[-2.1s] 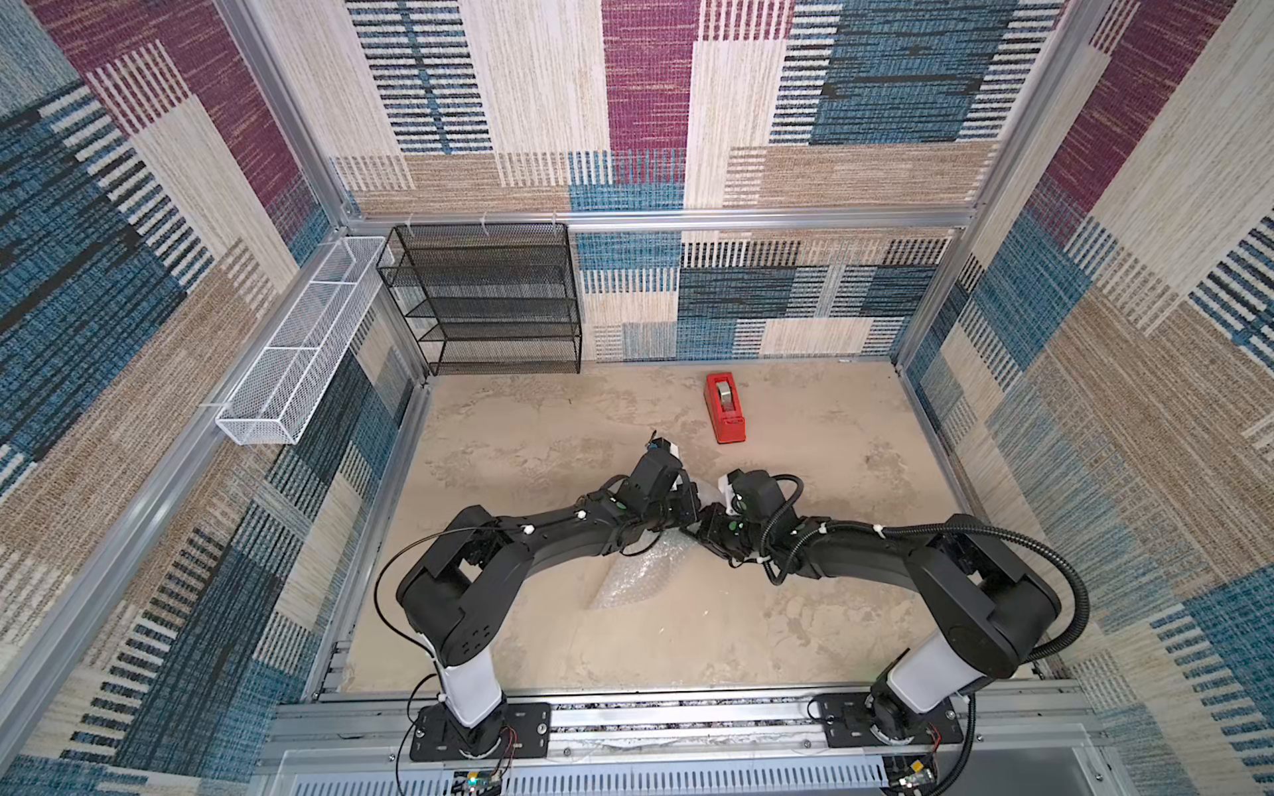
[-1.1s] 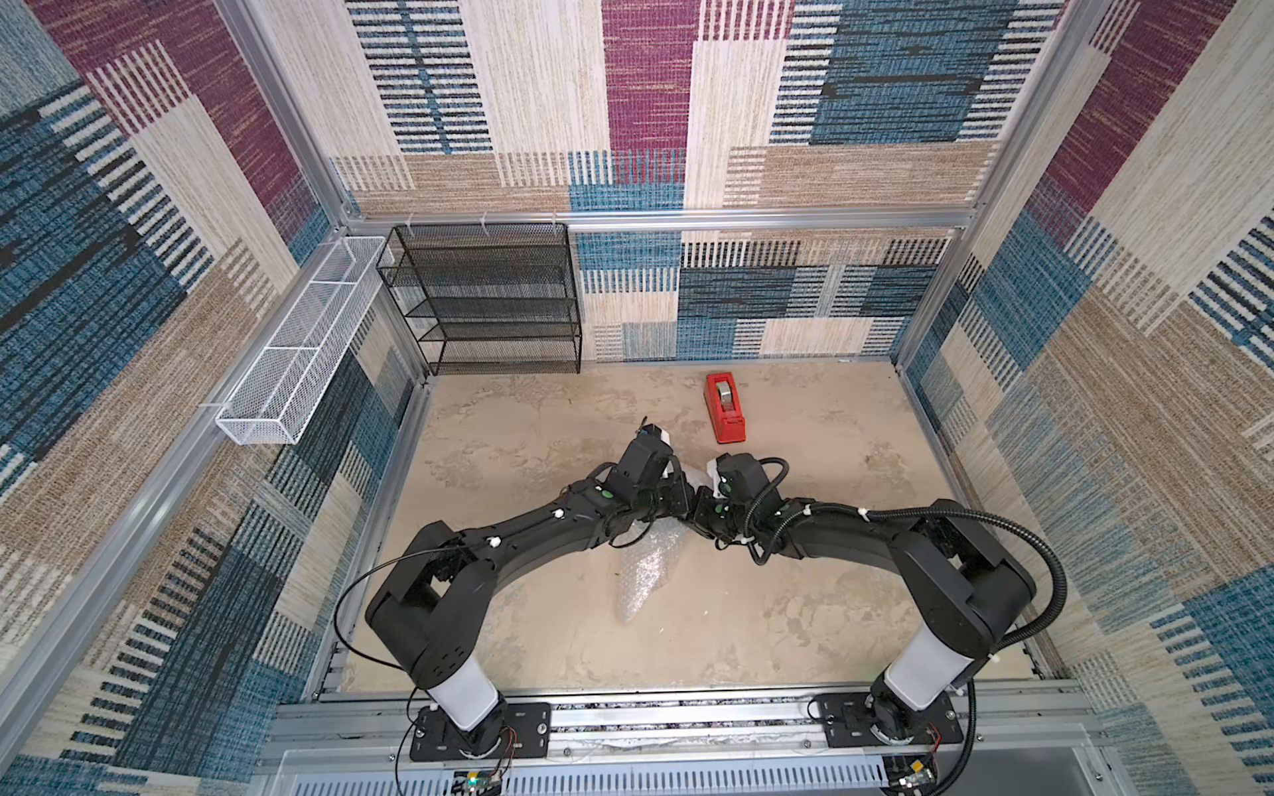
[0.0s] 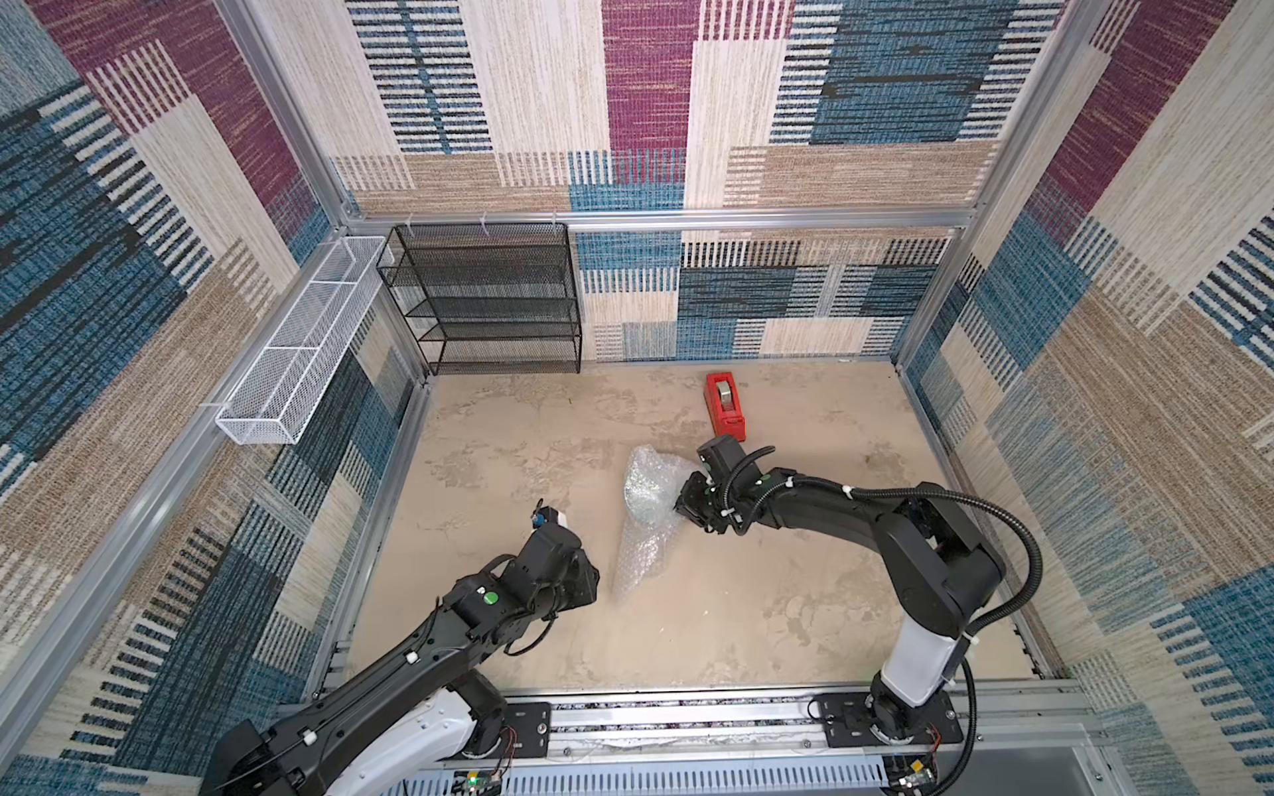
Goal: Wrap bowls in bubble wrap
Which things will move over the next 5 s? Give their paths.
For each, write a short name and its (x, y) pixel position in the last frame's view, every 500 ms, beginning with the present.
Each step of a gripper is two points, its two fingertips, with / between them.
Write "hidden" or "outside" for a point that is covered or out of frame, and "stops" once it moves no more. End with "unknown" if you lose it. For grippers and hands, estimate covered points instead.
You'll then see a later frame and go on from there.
bubble-wrapped bowl: (649, 511) (649, 511) (649, 509) (649, 507) (652, 503) (655, 498) (657, 492) (659, 488) (661, 482) (666, 476) (669, 472)
robot's left gripper: (579, 580)/(598, 575) (589, 598)/(611, 592) (603, 592)/(627, 587) (613, 579)/(625, 577) (629, 563)/(630, 563) (648, 534)/(649, 533) (657, 504)/(658, 503) (657, 491)/(658, 490) (659, 485)/(660, 484) (662, 477)/(664, 476) (665, 472)/(666, 471)

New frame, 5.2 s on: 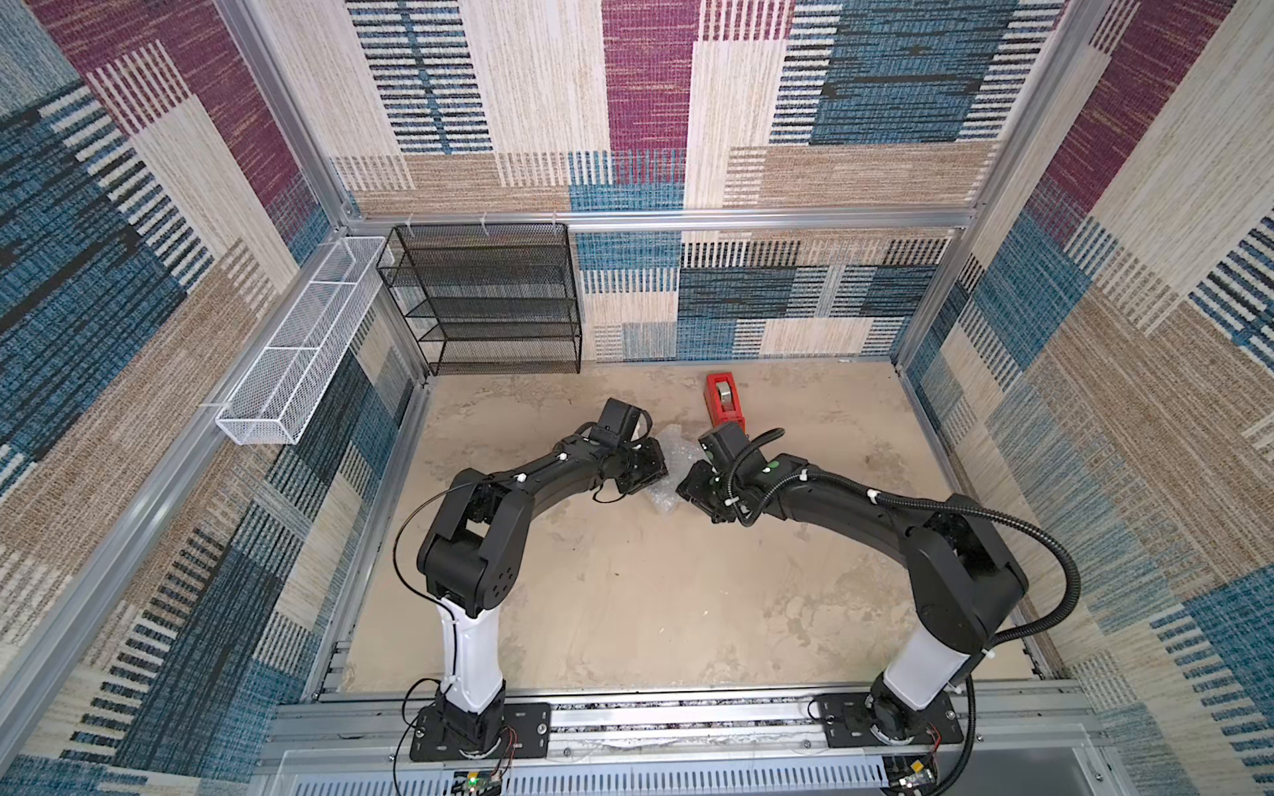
bubble-wrapped bowl: (671, 470) (674, 468) (675, 468) (675, 468) (676, 467) (678, 466) (683, 466) (690, 466) (698, 468) stops
robot's left gripper: (666, 473)/(667, 472) (667, 471)/(669, 471) (668, 470)/(669, 470) (668, 472)/(669, 471) (669, 470)/(670, 469) (678, 463)/(679, 462) (684, 460)/(685, 459) (688, 460)/(691, 458) (692, 459)/(698, 456) stops
robot's right gripper: (677, 489)/(697, 502) (690, 444)/(703, 451) (686, 445)/(698, 449) (675, 456)/(687, 460) (681, 463)/(691, 466) (678, 472)/(689, 475) (677, 472)/(690, 476) (684, 468)/(700, 474) (698, 454)/(712, 461) (727, 419)/(744, 425) (744, 402)/(758, 407)

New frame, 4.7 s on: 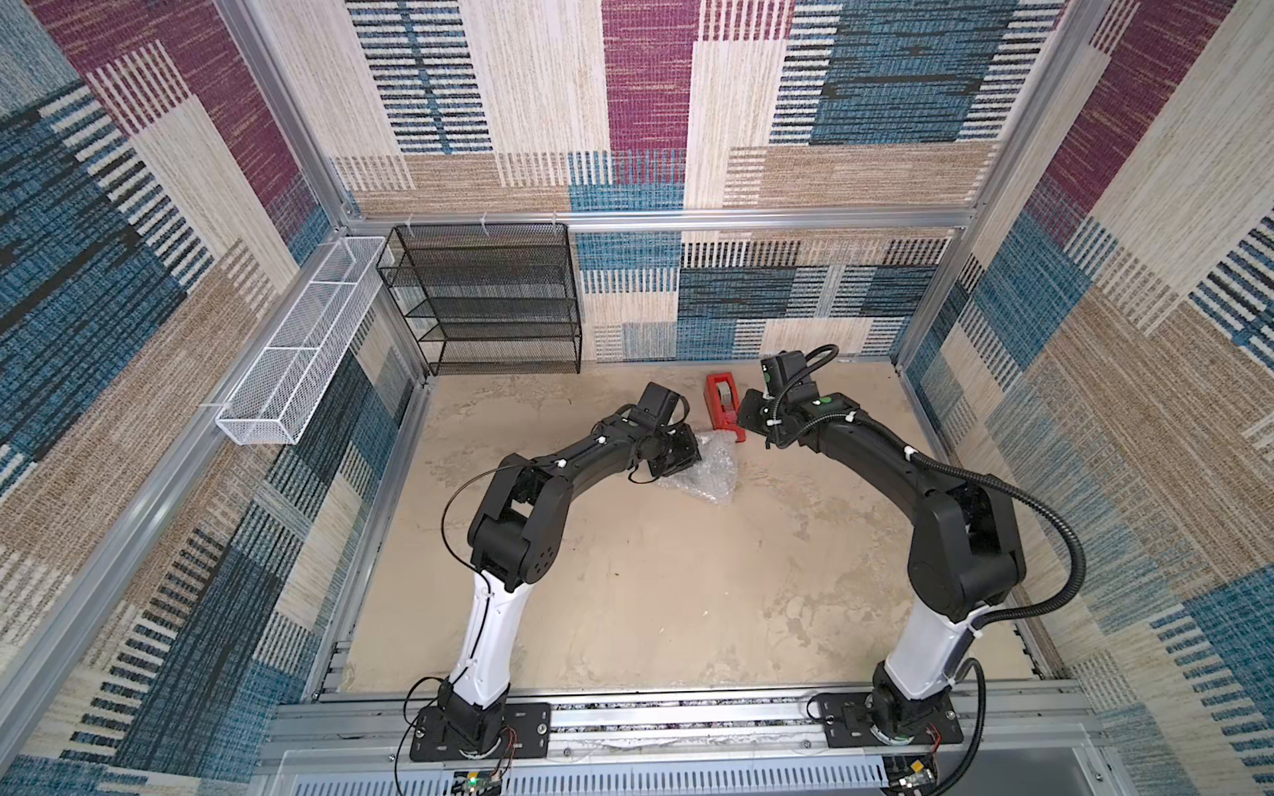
red tape dispenser: (725, 406) (725, 406) (725, 406) (725, 406) (725, 408) (725, 410) (726, 411) (730, 419) (742, 435) (751, 449) (752, 452)
robot's right gripper: (739, 411)/(756, 417) (740, 398)/(753, 403) (729, 401)/(741, 406) (726, 406)/(737, 410) (719, 411)/(728, 414) (717, 412)/(723, 414) (723, 415)/(723, 415) (732, 413)/(732, 413) (745, 419)/(745, 419) (748, 407)/(748, 408) (756, 405)/(756, 405)

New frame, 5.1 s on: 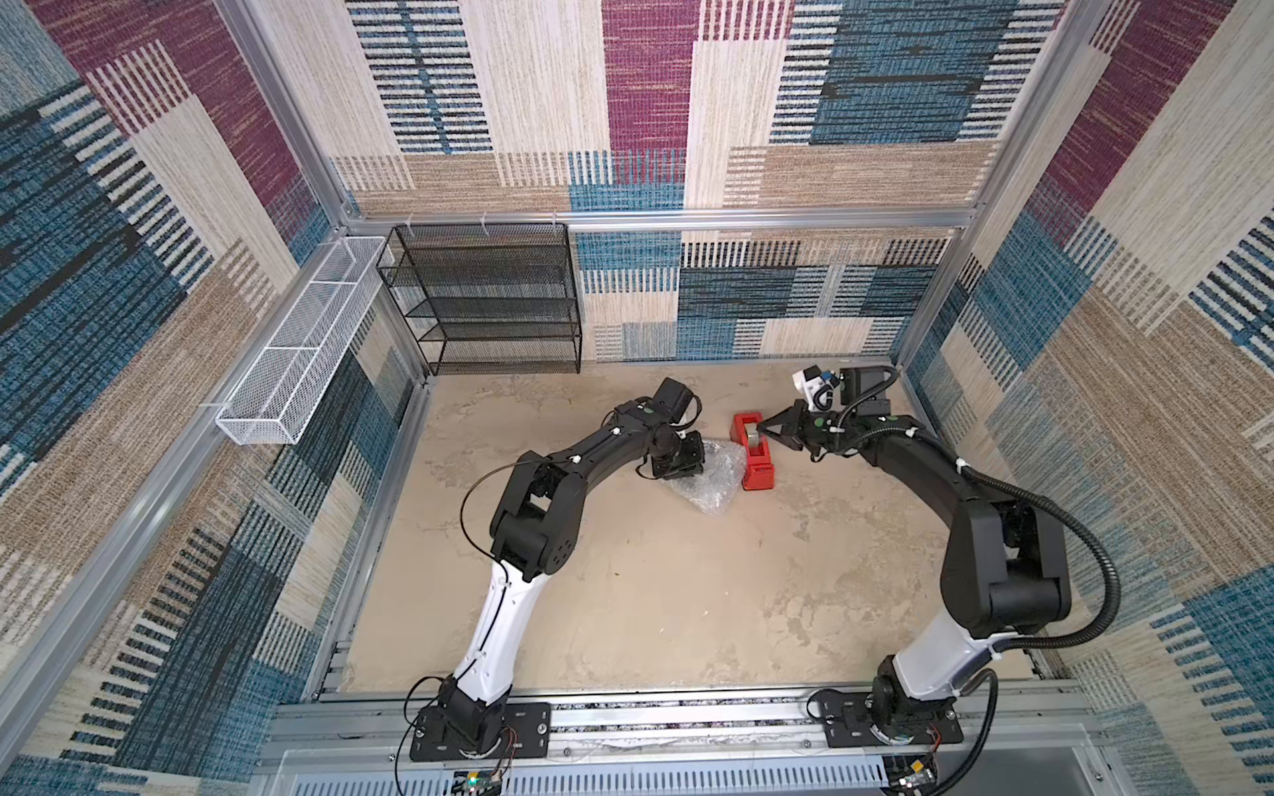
robot's right gripper: (758, 426)/(758, 426) (761, 480)/(762, 480) (766, 485)/(766, 486) (768, 491)/(768, 492) (763, 496)/(764, 496) (762, 497)/(762, 497) (770, 499)/(770, 499) (767, 492)/(767, 492) (780, 479)/(781, 479) (789, 465)/(790, 466) (798, 464)/(798, 465)

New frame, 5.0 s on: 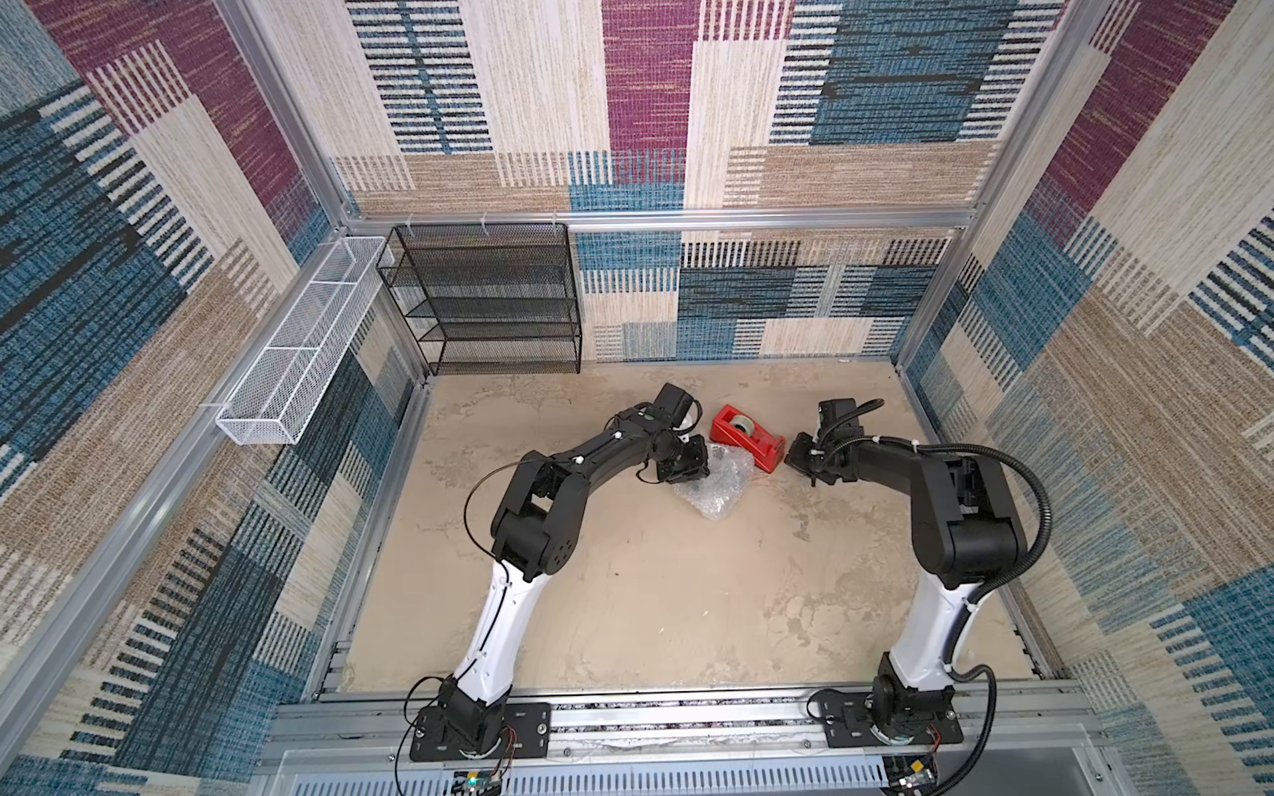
robot's right gripper: (796, 465)/(796, 465) (811, 463)/(811, 464) (754, 461)/(755, 461) (736, 469)/(736, 469) (722, 480)/(722, 480) (716, 479)/(716, 479) (718, 478)/(718, 478) (716, 479)/(717, 479) (716, 490)/(716, 491) (714, 474)/(720, 478) (714, 474)/(721, 478)

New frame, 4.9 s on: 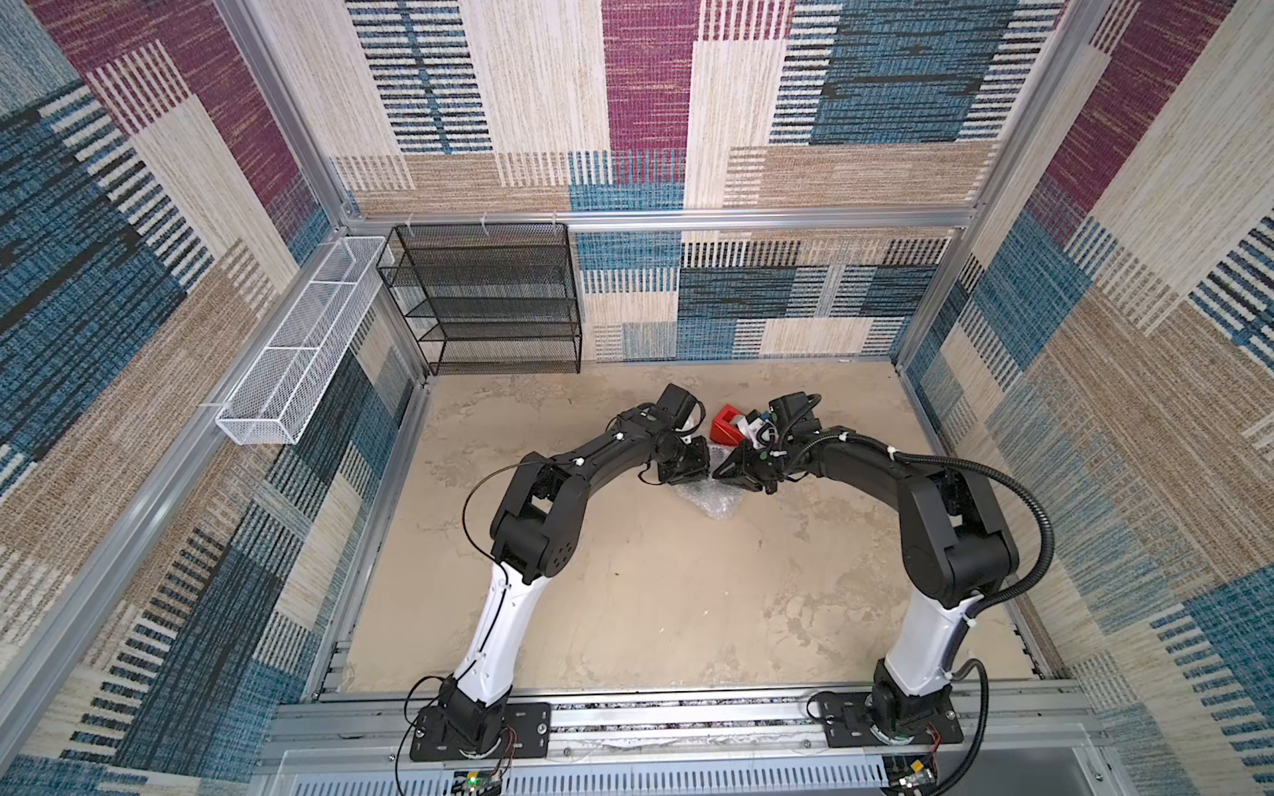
robot's left gripper: (705, 478)/(711, 476) (705, 477)/(711, 476) (705, 478)/(711, 476) (705, 478)/(711, 476) (705, 478)/(711, 476) (701, 477)/(708, 475) (702, 470)/(711, 467) (692, 462)/(700, 459) (694, 453)/(702, 450) (695, 453)/(702, 451) (707, 468)/(709, 467)

